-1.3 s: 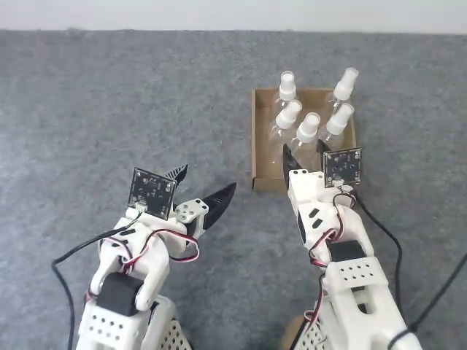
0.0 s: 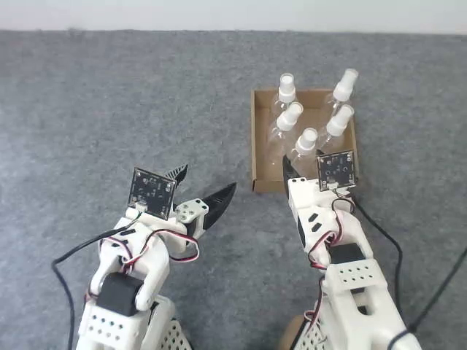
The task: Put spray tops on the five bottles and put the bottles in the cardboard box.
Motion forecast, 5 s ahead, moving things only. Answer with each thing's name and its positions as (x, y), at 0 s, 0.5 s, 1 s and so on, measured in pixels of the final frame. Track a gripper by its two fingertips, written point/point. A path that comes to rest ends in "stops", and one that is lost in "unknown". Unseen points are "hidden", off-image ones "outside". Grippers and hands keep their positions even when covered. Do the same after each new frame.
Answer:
clear spray bottle with white top: (302, 156) (301, 157) (300, 158) (300, 158) (300, 158) (301, 158) (306, 158) (310, 158) stops
left gripper: (188, 164)/(236, 182) (188, 164)/(236, 182) (188, 164)/(236, 182) (188, 164)/(236, 182) (188, 164)/(236, 182) (188, 164)/(236, 182) (188, 164)/(236, 182) (188, 164)/(236, 182) (187, 164)/(236, 182) (187, 164)/(236, 182) (151, 161)/(186, 165)
right gripper: (285, 155)/(317, 149) (284, 156)/(316, 149) (284, 157)/(316, 149) (284, 158)/(316, 150) (285, 159)/(316, 152) (285, 160)/(315, 153) (290, 159)/(324, 153) (291, 159)/(330, 152) (294, 158)/(333, 152) (301, 155)/(339, 152) (305, 188)/(341, 184)

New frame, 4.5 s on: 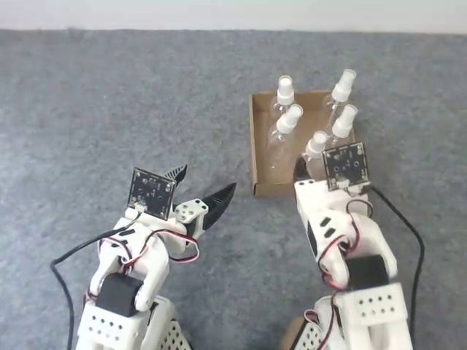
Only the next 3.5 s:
left gripper: (187, 164)/(236, 182) (151, 161)/(186, 165) (141, 177)/(173, 179) (131, 192)/(159, 194) (138, 215)/(160, 217) (145, 232)/(155, 236) stops
right gripper: (301, 155)/(339, 152) (305, 188)/(341, 184) (324, 199)/(355, 197) (343, 211)/(369, 209) (344, 219)/(367, 219) (350, 232)/(367, 233) stops

